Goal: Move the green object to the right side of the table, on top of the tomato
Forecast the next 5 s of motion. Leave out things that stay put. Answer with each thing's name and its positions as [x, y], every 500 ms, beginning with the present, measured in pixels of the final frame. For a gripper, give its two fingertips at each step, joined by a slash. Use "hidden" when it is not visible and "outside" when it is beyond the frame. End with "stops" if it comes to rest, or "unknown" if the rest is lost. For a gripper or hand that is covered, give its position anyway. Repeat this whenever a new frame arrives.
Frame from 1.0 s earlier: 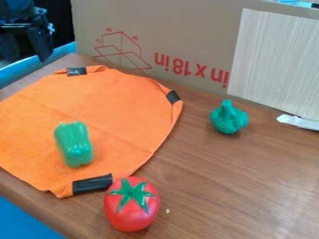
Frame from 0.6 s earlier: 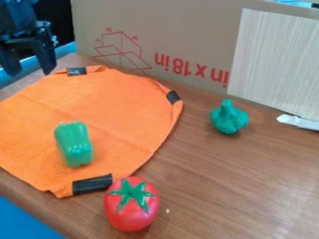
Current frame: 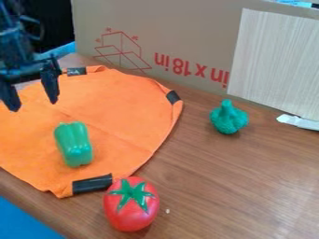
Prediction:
green bell pepper: [74, 144] [74, 144] [74, 144] [74, 147] [79, 144] [94, 132] [117, 123] [159, 136] [190, 147] [201, 158] [191, 170]
robot gripper: [15, 111]/[54, 103] [32, 130]/[70, 118] [44, 133]/[81, 119] [56, 137]/[78, 128] [69, 134]/[81, 129] [83, 123]/[95, 118] [105, 115]/[116, 109] [145, 127]/[156, 122] [174, 139]/[185, 134] [185, 147]/[199, 139] [180, 145]/[207, 131]

